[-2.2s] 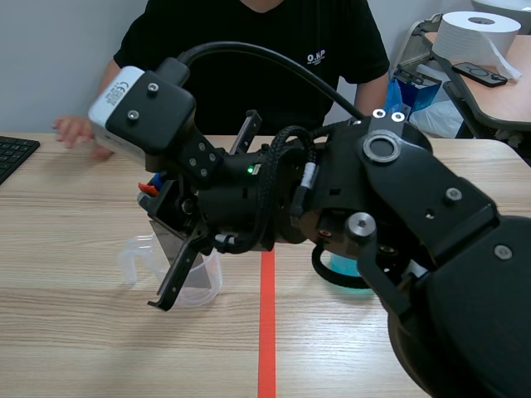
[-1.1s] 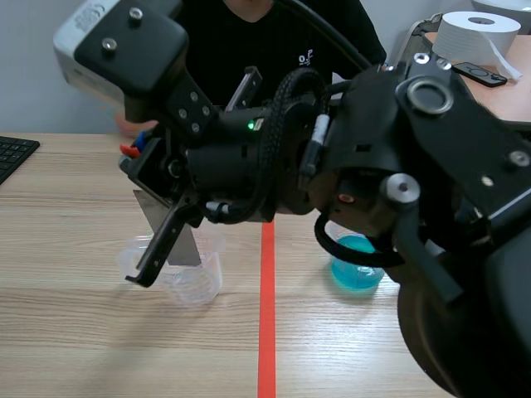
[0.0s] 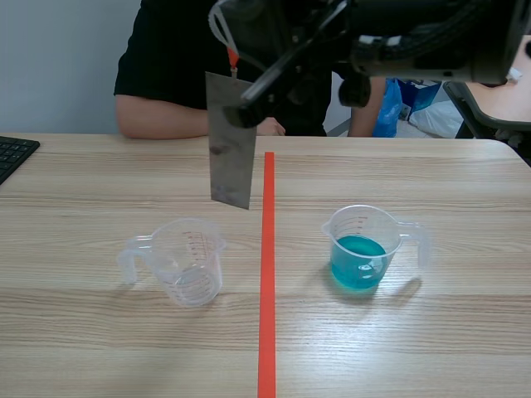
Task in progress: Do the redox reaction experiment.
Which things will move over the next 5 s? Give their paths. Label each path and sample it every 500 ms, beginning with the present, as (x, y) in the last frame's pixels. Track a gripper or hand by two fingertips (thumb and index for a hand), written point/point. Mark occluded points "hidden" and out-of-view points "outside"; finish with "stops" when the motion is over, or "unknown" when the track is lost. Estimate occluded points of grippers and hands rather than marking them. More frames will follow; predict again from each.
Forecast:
grey metal plate: (231, 140) (311, 135) (368, 144) (389, 144) (383, 155) (381, 159) (384, 158) stops
red alligator clip: (232, 48) (323, 41) (396, 43) (419, 38) (416, 50) (414, 57) stops
robot's left gripper: outside outside outside outside outside outside (159, 169)/(159, 169) (269, 178)/(269, 178) (295, 192)/(295, 192) (323, 195)/(323, 195) (323, 195)/(323, 195)
robot's right gripper: (218, 18)/(221, 17) (322, 9)/(324, 7) (398, 24)/(400, 23) (422, 26)/(424, 24) (420, 41)/(421, 39) (413, 46)/(415, 44) (413, 46)/(414, 45) (413, 48)/(414, 46) stops

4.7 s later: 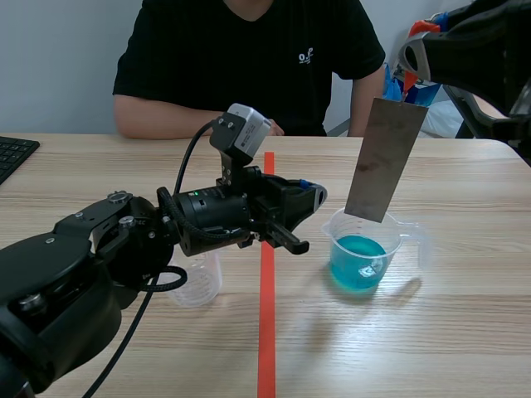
grey metal plate: (386, 159) (386, 159) (386, 159) (386, 159) (386, 160) (388, 163) (381, 168) (359, 195) (359, 197) (360, 198) (363, 185)
red alligator clip: (415, 61) (415, 61) (415, 61) (415, 61) (415, 62) (417, 66) (408, 72) (385, 108) (384, 111) (385, 111) (391, 95)
robot's left gripper: (323, 195)/(323, 195) (323, 196)/(323, 196) (323, 196)/(323, 196) (317, 200)/(317, 200) (194, 192)/(194, 192) (40, 288)/(40, 288) outside outside outside stops
robot's right gripper: (414, 51)/(415, 49) (414, 51)/(415, 49) (414, 51)/(415, 49) (414, 51)/(415, 49) (414, 53)/(415, 51) (415, 57)/(416, 55) (412, 56)/(413, 54) (383, 99)/(385, 98) (383, 103)/(384, 101) (384, 104)/(385, 103) (386, 93)/(387, 92)

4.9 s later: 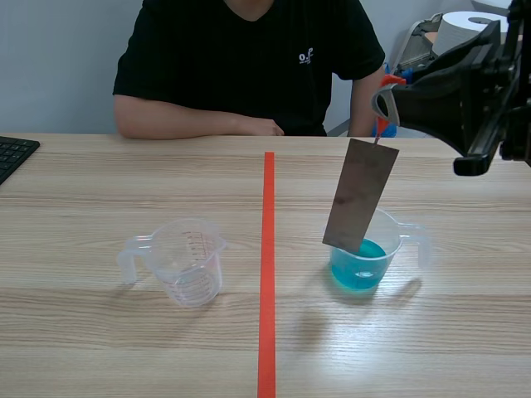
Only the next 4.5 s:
grey metal plate: (360, 195) (375, 146) (387, 146) (394, 161) (388, 180) (382, 202) (375, 222) stops
red alligator clip: (386, 108) (409, 43) (422, 43) (428, 64) (413, 101) (400, 136) (388, 163) (383, 166) stops
human hand: (273, 130)/(283, 133) (273, 130)/(283, 133) (273, 130)/(283, 133) (273, 130)/(283, 133) (273, 130)/(283, 133) (273, 130)/(283, 133) (273, 130)/(283, 134) (247, 134)/(254, 137) (109, 148)/(97, 150) (26, 156)/(3, 158)
robot's right gripper: (384, 101)/(386, 100) (411, 19)/(413, 17) (419, 23)/(421, 22) (433, 53)/(435, 51) (425, 83)/(426, 82) (391, 131)/(392, 130) (384, 156)/(386, 155) stops

